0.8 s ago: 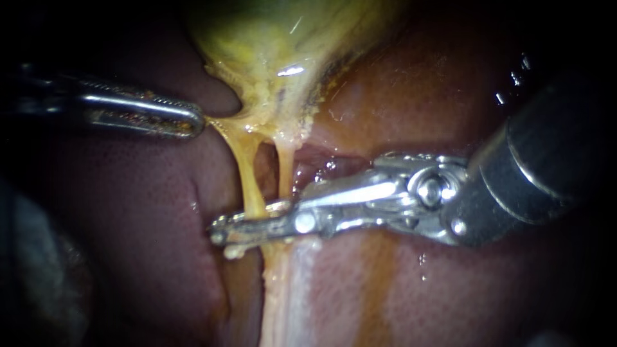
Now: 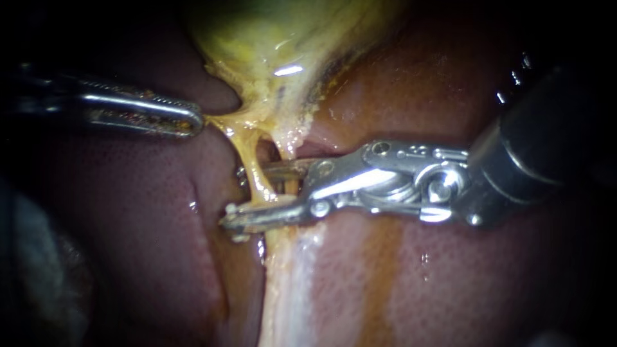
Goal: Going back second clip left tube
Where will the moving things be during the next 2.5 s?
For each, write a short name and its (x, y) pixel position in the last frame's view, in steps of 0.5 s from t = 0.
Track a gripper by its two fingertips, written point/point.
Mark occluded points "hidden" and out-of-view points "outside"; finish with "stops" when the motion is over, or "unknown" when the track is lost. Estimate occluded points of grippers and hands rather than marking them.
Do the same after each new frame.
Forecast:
white surgical clip: (261, 209) (272, 222) (265, 222) (257, 220) (261, 225) (266, 232)
white surgical clip: (264, 223) (273, 233) (267, 235) (261, 234) (266, 240) (272, 248)
left gripper: (202, 117)/(201, 128) (202, 117)/(201, 129) (202, 118)/(201, 130) (202, 119)/(200, 130) (214, 128)/(212, 139) (231, 140)/(228, 151)
right gripper: (239, 174)/(221, 225) (271, 174)/(261, 231) (300, 172)/(296, 236) (333, 175)/(334, 242) (355, 172)/(359, 240) (363, 165)/(368, 234)

